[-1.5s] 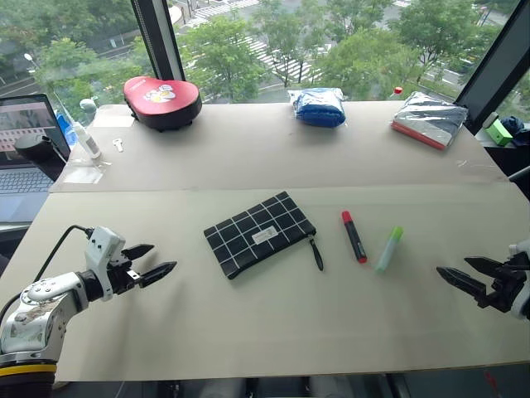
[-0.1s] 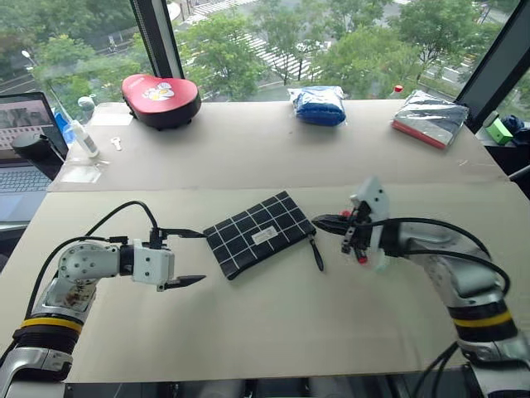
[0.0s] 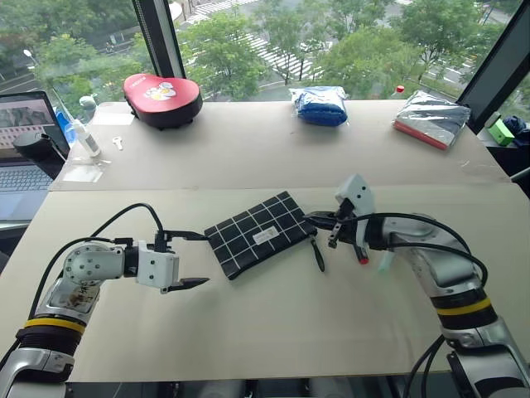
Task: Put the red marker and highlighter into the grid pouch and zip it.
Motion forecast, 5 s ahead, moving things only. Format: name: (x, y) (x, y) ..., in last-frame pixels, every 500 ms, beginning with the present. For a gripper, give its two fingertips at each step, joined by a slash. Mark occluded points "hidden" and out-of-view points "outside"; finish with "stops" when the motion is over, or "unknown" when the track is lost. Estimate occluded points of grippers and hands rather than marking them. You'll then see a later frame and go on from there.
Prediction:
black grid pouch: (260, 235) (260, 235) (261, 235) (262, 234) (261, 231) (260, 226) (265, 211) (269, 208) (270, 207) (272, 206) (275, 206)
left gripper: (210, 238)/(210, 279) (219, 238)/(221, 277) (229, 238)/(232, 274) (235, 235)/(238, 269) (244, 250)/(245, 265) (244, 248)/(246, 252) (249, 228)/(250, 232) (253, 223)/(253, 227) (254, 221)/(254, 225) (256, 219)/(256, 223) (259, 219)/(259, 223)
right gripper: (302, 218)/(307, 216) (302, 222)/(308, 218) (302, 225)/(308, 221) (302, 228)/(309, 224) (303, 230)/(310, 225) (304, 230)/(311, 225) (326, 209)/(340, 197) (316, 221)/(328, 211) (308, 221)/(316, 214) (299, 221)/(304, 217) (292, 229)/(299, 220)

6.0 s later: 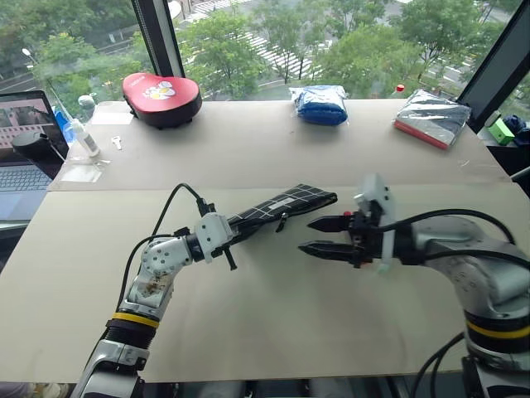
black grid pouch: (282, 206) (289, 206) (293, 206) (290, 206) (290, 206) (292, 206) stops
green highlighter: (389, 250) (389, 250) (389, 250) (393, 250) (396, 231) (403, 177) (362, 205) (348, 208) (318, 211) hidden hidden
left gripper: (263, 219)/(263, 224) (270, 221)/(270, 226) stops
right gripper: (298, 247)/(306, 226) (397, 243)/(422, 238) (388, 245)/(413, 241) (378, 257)/(401, 254) (392, 242)/(401, 238) (406, 189)/(413, 181) (369, 210)/(370, 198) (355, 213)/(356, 200) (324, 215)/(326, 201) (335, 220)/(344, 197) (346, 230)/(360, 201)

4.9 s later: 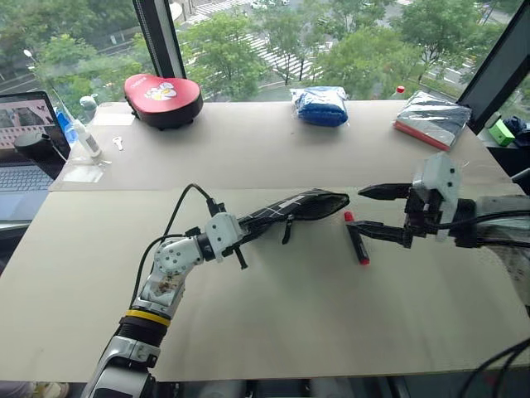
red and black marker: (354, 237) (354, 237) (355, 235) (357, 229) (359, 224) (356, 216) (346, 210) hidden hidden hidden hidden
right gripper: (344, 224)/(358, 193) (347, 239)/(368, 224) (350, 242)/(372, 233) (356, 235)/(369, 226) (361, 228)/(366, 218) (360, 220)/(361, 211) (350, 213)/(351, 204) (308, 218)/(309, 209) (306, 227)/(312, 209) (339, 235)/(348, 216) (295, 245)/(306, 235)

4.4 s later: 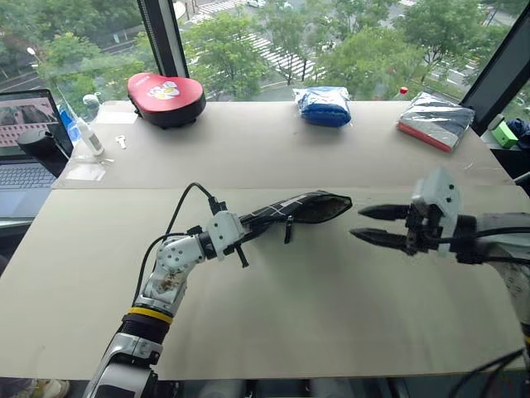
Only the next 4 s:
black grid pouch: (295, 211) (296, 210) (296, 209) (297, 211) (302, 213) (303, 212) (307, 223) (309, 236) (306, 239)
left gripper: (274, 218)/(274, 223) (276, 217)/(276, 222) (276, 217)/(276, 222) (277, 217)/(277, 222) (279, 217)/(279, 222) (279, 217)/(279, 222) (281, 224)/(284, 235) (264, 225)/(273, 246) (218, 218)/(237, 238)
right gripper: (349, 231)/(358, 211) (297, 247)/(309, 236) (287, 236)/(294, 230) (303, 234)/(308, 230) (350, 227)/(355, 224) (382, 236)/(392, 228) (394, 243)/(408, 230) (403, 237)/(417, 224) (410, 231)/(426, 220)

